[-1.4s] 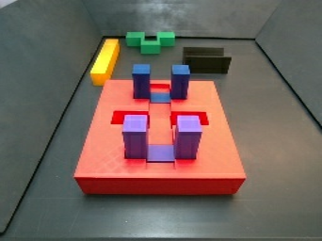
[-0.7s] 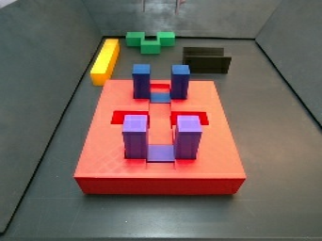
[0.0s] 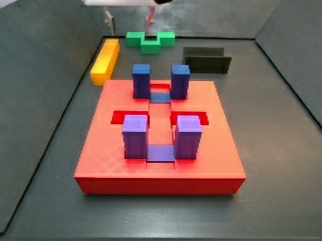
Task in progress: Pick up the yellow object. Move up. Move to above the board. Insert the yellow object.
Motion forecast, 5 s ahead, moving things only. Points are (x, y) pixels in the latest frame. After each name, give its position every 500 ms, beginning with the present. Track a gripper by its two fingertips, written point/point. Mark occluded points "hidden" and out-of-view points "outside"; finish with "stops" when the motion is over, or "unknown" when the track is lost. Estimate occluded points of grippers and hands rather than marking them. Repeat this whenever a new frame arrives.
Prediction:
yellow bar: (105, 61) (105, 61) (105, 61) (105, 61) (105, 61) (105, 61) (106, 61) (108, 60) (105, 60) (100, 57) (98, 44)
gripper: (147, 33)/(115, 32) (137, 37)/(106, 37) (126, 45)/(96, 45) (124, 47)/(94, 47) (123, 52)/(94, 53) (123, 60)/(94, 59) (115, 60)/(102, 60) (115, 59)/(102, 59) (112, 59)/(99, 59) (110, 59)/(97, 59) (107, 37)/(92, 36)

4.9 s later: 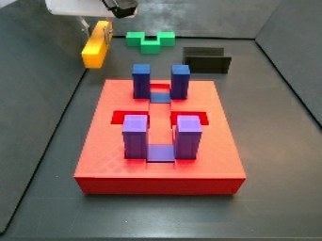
yellow bar: (98, 44) hidden hidden hidden hidden (173, 2) (176, 26) (182, 66) (170, 78) (158, 84) (156, 86)
gripper: (106, 41)/(92, 41) outside outside outside outside outside (199, 9)/(170, 7) (200, 61)/(175, 59) (174, 78)/(151, 75) (173, 77)/(148, 76) (168, 80)/(144, 80)

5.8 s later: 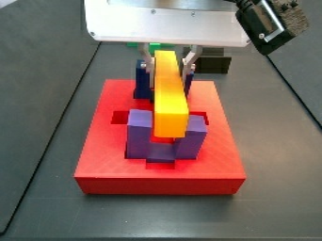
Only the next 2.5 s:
yellow bar: (169, 91) (164, 99) (160, 111) (160, 119) stops
gripper: (178, 84)/(154, 84) (173, 92)/(150, 91) (169, 106)/(147, 104) (169, 112)/(147, 111) (169, 113)/(147, 112) (172, 115)/(151, 114)

